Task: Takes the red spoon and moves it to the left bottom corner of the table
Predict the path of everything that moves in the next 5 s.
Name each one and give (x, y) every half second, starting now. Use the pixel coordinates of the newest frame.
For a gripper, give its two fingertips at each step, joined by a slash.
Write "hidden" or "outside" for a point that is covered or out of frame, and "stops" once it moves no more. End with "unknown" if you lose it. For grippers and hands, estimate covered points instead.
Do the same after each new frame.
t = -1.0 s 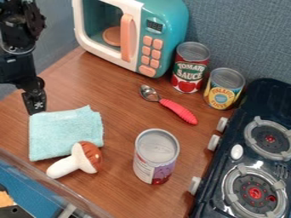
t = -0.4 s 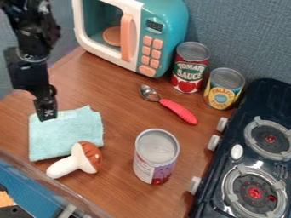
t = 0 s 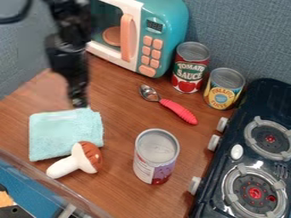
red-handled spoon: (169, 104) (169, 104) (168, 104) (167, 105) (155, 102) (124, 93) (94, 85) (38, 79) (25, 89) (23, 101) (23, 103)
black robot gripper: (80, 107)/(82, 91) (133, 105)/(139, 90) (166, 108)/(174, 94) (168, 116)/(176, 103) (158, 116)/(165, 104) (130, 105)/(135, 94) (102, 93)/(105, 83) (50, 82)/(44, 73) (40, 88)/(30, 80) (37, 99)/(27, 91) (38, 105)/(20, 97)

